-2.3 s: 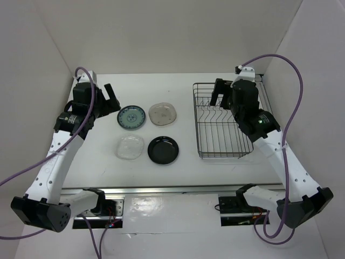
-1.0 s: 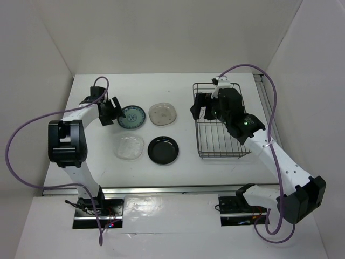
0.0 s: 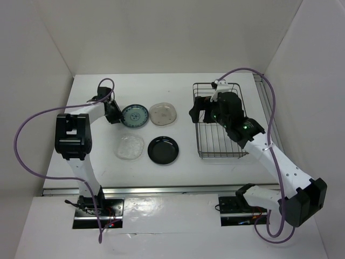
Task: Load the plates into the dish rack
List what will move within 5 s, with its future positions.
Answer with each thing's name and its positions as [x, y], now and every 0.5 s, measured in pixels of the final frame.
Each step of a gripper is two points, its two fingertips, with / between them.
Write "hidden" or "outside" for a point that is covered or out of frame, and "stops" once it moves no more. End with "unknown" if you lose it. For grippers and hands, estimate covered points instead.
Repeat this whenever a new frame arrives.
blue patterned plate: [135, 116] [132, 109] [130, 97] [155, 104] [163, 108] [194, 95] [217, 91] [214, 99] [207, 107] stops
robot's left gripper: [119, 122]/[123, 119] [121, 114]/[121, 114] [112, 95]/[112, 95] [147, 104]/[147, 104] [148, 102]/[148, 102] [129, 100]/[143, 98] [122, 105]/[138, 101] [122, 105]/[137, 101] [123, 105]/[138, 101] [135, 107]/[149, 103] [148, 109]/[156, 107]
robot's right gripper: [190, 112]/[208, 109] [191, 111]/[209, 108] [183, 113]/[198, 108] [175, 104]/[187, 98] [175, 101]/[175, 101] [200, 93]/[200, 93] [235, 89]/[235, 89] [224, 96]/[224, 96] [217, 100]/[222, 100] [206, 99]/[224, 99] [202, 90]/[222, 91]

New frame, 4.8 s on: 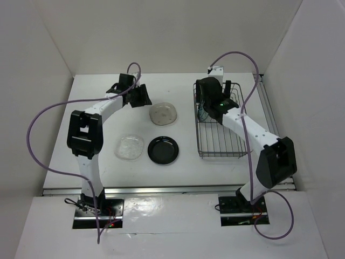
smoky brown glass plate: [163, 114] [162, 114] [160, 114] [160, 114] [161, 114] [162, 103] [161, 85] [165, 96] [167, 97] [169, 95] [186, 93]
robot's left gripper: [144, 105]/[152, 104] [150, 114]/[159, 113] [148, 111]/[159, 110] [141, 111]/[153, 110] [145, 114]/[150, 113] [148, 110]/[148, 110] [147, 77]/[147, 77] [152, 88]/[152, 88] [154, 89]/[154, 89] [154, 88]/[154, 88] [139, 86]/[152, 86]
robot's right gripper: [204, 94]/[223, 95] [200, 88]/[220, 89] [199, 88]/[220, 89] [198, 88]/[218, 89] [196, 89]/[217, 90] [191, 92]/[211, 91] [183, 96]/[198, 89] [181, 95]/[194, 87] [176, 96]/[184, 92] [177, 90]/[178, 90] [199, 86]/[200, 86]

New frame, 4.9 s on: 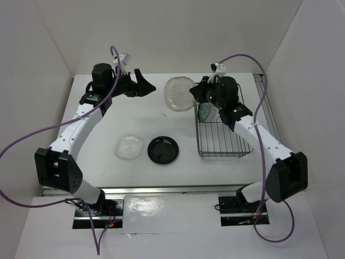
smoky brown glass plate: [180, 94] [226, 85] [222, 96] [218, 98] [214, 104] [211, 108] stops
robot's left gripper: [143, 87]/[155, 87] [130, 89]/[145, 86] [130, 92]/[146, 89] [130, 92]/[146, 90] [130, 91]/[146, 89] [128, 94]/[144, 91] [110, 143]/[126, 133] [107, 164]/[121, 152] [108, 162]/[119, 152] [110, 157]/[118, 150] [114, 154]/[122, 147]
robot's right gripper: [192, 89]/[192, 89] [239, 83]/[239, 83] [233, 90]/[233, 91] [228, 93]/[228, 93] [221, 97]/[223, 97] [215, 97]/[232, 98] [213, 82]/[234, 85] [190, 96]/[210, 94] stops

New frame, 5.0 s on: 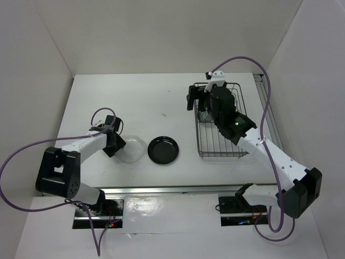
clear glass plate: [131, 149] [133, 139] [141, 120] [152, 126] [177, 109] [222, 80] [229, 92] [222, 101] [219, 106] stops
robot's left gripper: [114, 154]/[122, 147] [119, 145]/[119, 145] [129, 121]/[129, 121] [137, 124]/[137, 124] [128, 127]/[141, 124] [132, 135]/[147, 132] [132, 138]/[147, 134] [132, 137]/[147, 133] [131, 137]/[146, 133] [134, 143]/[148, 139] [138, 150]/[152, 146]
robot's right gripper: [188, 96]/[208, 93] [186, 97]/[206, 94] [162, 114]/[176, 103] [154, 125]/[161, 117] [158, 115]/[159, 115] [238, 75]/[239, 76] [237, 89]/[238, 89] [228, 97]/[229, 97] [224, 99]/[232, 99] [223, 91]/[242, 93] [210, 86]/[231, 88]

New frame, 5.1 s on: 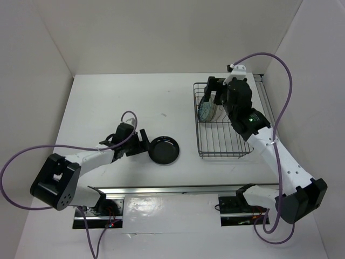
black plate: [164, 150] [164, 150] [165, 150] [164, 145] [164, 136] [164, 136] [204, 108] [240, 89] [238, 100] [234, 103] [229, 107]
robot's left gripper: [139, 151]/[152, 147] [147, 146]/[157, 143] [154, 147]/[154, 147] [148, 140]/[148, 140] [148, 133]/[148, 133] [148, 135]/[148, 135] [141, 136]/[154, 135] [143, 138]/[155, 137] stops
robot's right gripper: [206, 88]/[226, 89] [198, 94]/[218, 93] [198, 94]/[217, 93] [187, 101]/[204, 97] [173, 126]/[185, 117] [174, 130]/[174, 130] [211, 86]/[211, 86] [252, 93]/[252, 93] [250, 98]/[250, 98] [245, 100]/[245, 100] [233, 104]/[243, 105]

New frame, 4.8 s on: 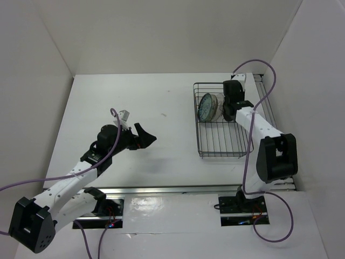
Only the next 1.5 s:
robot's left gripper: [144, 138]/[156, 137] [141, 139]/[154, 137] [119, 114]/[138, 112] [102, 127]/[122, 126]
robot's right gripper: [238, 103]/[241, 103] [229, 98]/[248, 100] [234, 100]/[256, 104] [248, 118]/[271, 123]

